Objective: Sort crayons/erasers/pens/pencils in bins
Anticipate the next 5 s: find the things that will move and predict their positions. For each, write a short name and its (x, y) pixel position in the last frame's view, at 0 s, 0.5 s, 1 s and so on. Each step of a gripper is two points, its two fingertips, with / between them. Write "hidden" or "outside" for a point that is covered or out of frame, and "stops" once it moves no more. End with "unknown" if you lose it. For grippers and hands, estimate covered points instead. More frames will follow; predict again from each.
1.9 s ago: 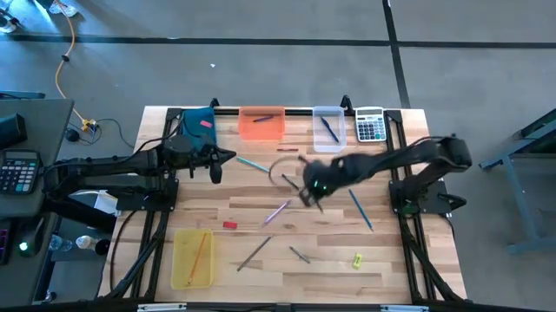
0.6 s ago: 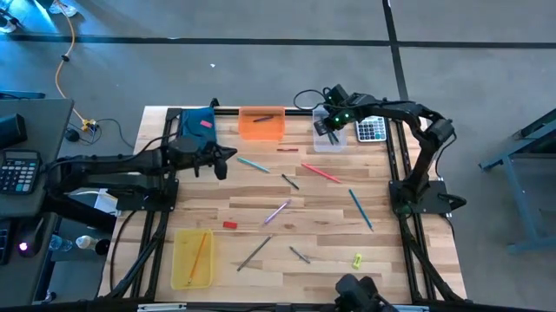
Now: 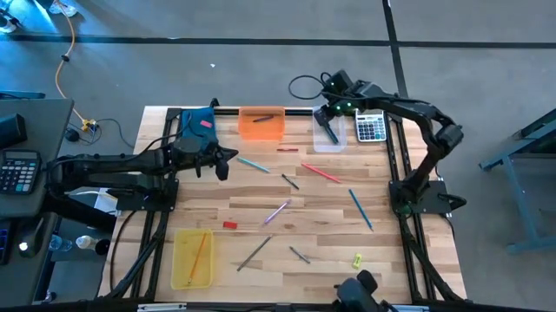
dark green crayon: (290, 181) (290, 181) (290, 181) (290, 181) (290, 182) (289, 182) (288, 183) (273, 166) (259, 148) stops
robot's left gripper: (238, 152)/(238, 152) (238, 150)/(238, 150) (239, 150)/(239, 150) (239, 149)/(239, 149) (239, 149)/(239, 149) (237, 149)/(237, 149) (238, 153)/(238, 153) (245, 152)/(245, 152) (246, 147)/(245, 151) (262, 146)/(261, 151) (262, 146)/(262, 146)
robot's right gripper: (321, 115)/(325, 112) (304, 143)/(304, 143) (296, 175)/(296, 174) (293, 186)/(297, 181) (292, 187)/(296, 182) (294, 184)/(294, 183) (289, 186)/(289, 185) (272, 171)/(272, 170) (263, 156)/(264, 155) stops

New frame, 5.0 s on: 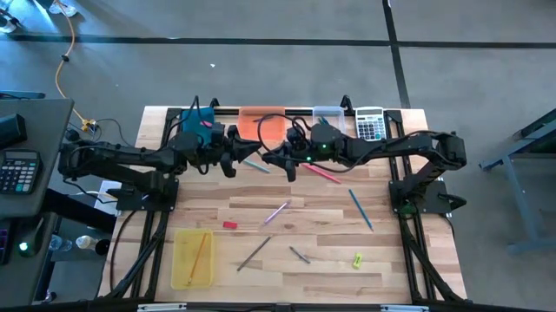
dark green crayon: (260, 151) (259, 141) (261, 126) hidden hidden (268, 121) (268, 122) hidden (268, 122) stops
robot's left gripper: (262, 146)/(262, 146) (260, 134)/(260, 134) (262, 116)/(262, 116) (256, 110)/(256, 110) (269, 111)/(269, 111) (273, 112)/(273, 112) (270, 113)/(273, 116) (271, 128)/(272, 128) (254, 166)/(254, 166) (245, 184)/(245, 184) (244, 204)/(244, 204)
robot's right gripper: (263, 157)/(263, 155) (263, 155)/(265, 148) (264, 154)/(265, 147) (288, 139)/(288, 139) (308, 123)/(309, 123) (312, 128)/(312, 128) (315, 133)/(315, 133) (313, 130)/(313, 130) (310, 132)/(310, 132) (313, 157)/(313, 157) (321, 178)/(321, 178)

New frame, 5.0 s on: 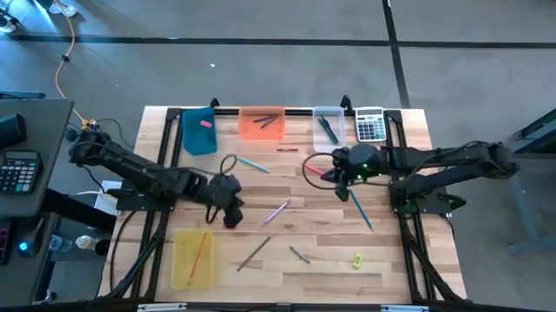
dark grey pencil: (255, 253) (255, 253) (255, 253) (255, 253) hidden (244, 258) (222, 254) (232, 252) (262, 254) (268, 254) (268, 254)
robot's left gripper: (244, 204)/(244, 204) (252, 241)/(252, 241) (253, 253)/(257, 258) (255, 255)/(258, 259) (256, 259)/(256, 259) (248, 256)/(248, 256) (213, 260)/(213, 260) (200, 264)/(200, 264) (231, 270)/(231, 270) (264, 254)/(265, 259) (267, 253)/(267, 260)

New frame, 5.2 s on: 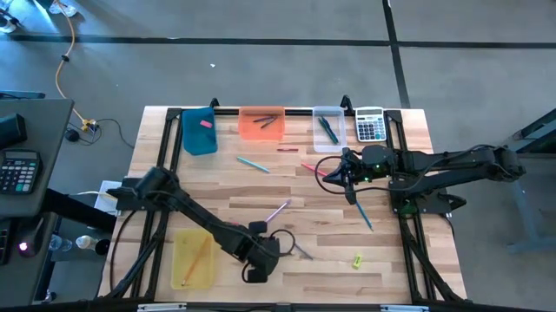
dark grey pencil: (268, 254) (266, 254) (264, 253) (256, 252) (238, 249) (231, 248) stops
grey crayon: (303, 251) (306, 248) (308, 245) (310, 241) (313, 237) (316, 234) (319, 230) (321, 226) (324, 223) (326, 220) (328, 216)
robot's left gripper: (268, 252)/(268, 257) (265, 255)/(265, 258) (262, 257)/(262, 257) (256, 258)/(256, 258) (225, 258)/(225, 258) (250, 249)/(250, 249) (251, 242)/(251, 242) (235, 234)/(239, 238) (238, 235)/(241, 238) (237, 234)/(240, 238) (243, 237)/(243, 237)

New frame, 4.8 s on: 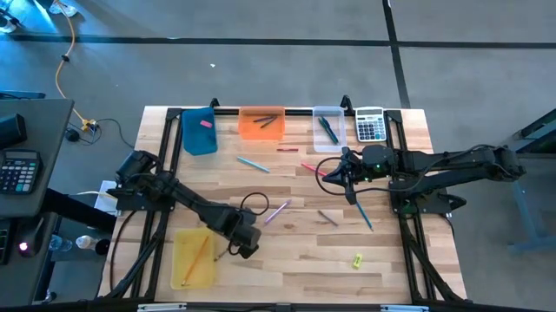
dark grey pencil: (233, 245) (235, 245) (236, 245) (237, 244) hidden hidden hidden hidden (198, 263) stops
grey crayon: (328, 218) (330, 215) (332, 212) (334, 210) (335, 208) (337, 206) stops
robot's left gripper: (241, 237)/(242, 238) (248, 238)/(249, 238) (251, 238)/(251, 238) (234, 234)/(235, 235) (204, 238)/(205, 238) (199, 239)/(200, 239) (198, 251)/(199, 251) (196, 250)/(201, 253) (220, 251)/(221, 253) (266, 213)/(266, 213) (281, 194)/(281, 194)
robot's right gripper: (322, 179)/(322, 179) (322, 179)/(322, 179) (322, 179)/(322, 179) (322, 179)/(322, 179) (322, 179)/(322, 179) (322, 179)/(322, 179) (322, 179)/(322, 179) (321, 177)/(321, 177) (321, 174)/(321, 174) (321, 169)/(321, 169) (322, 166)/(322, 166)

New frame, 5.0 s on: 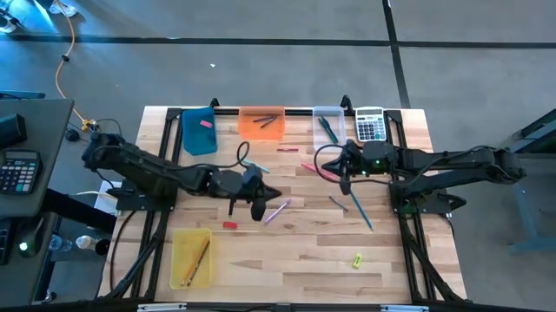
robot's left gripper: (281, 194)/(281, 194) (273, 174)/(273, 174) (264, 154)/(264, 154) (261, 146)/(261, 146) (259, 150)/(259, 150) (260, 151)/(260, 151) (260, 152)/(260, 152) (260, 152)/(260, 152) (258, 146)/(258, 146) stops
robot's right gripper: (322, 166)/(322, 166) (332, 156)/(332, 156) (331, 164)/(331, 164) (330, 175)/(330, 175) (331, 188)/(331, 188) (334, 201)/(338, 195) (335, 204)/(338, 199) (335, 198)/(336, 197) (311, 179)/(312, 178) (281, 126)/(282, 125) (264, 110)/(265, 110)

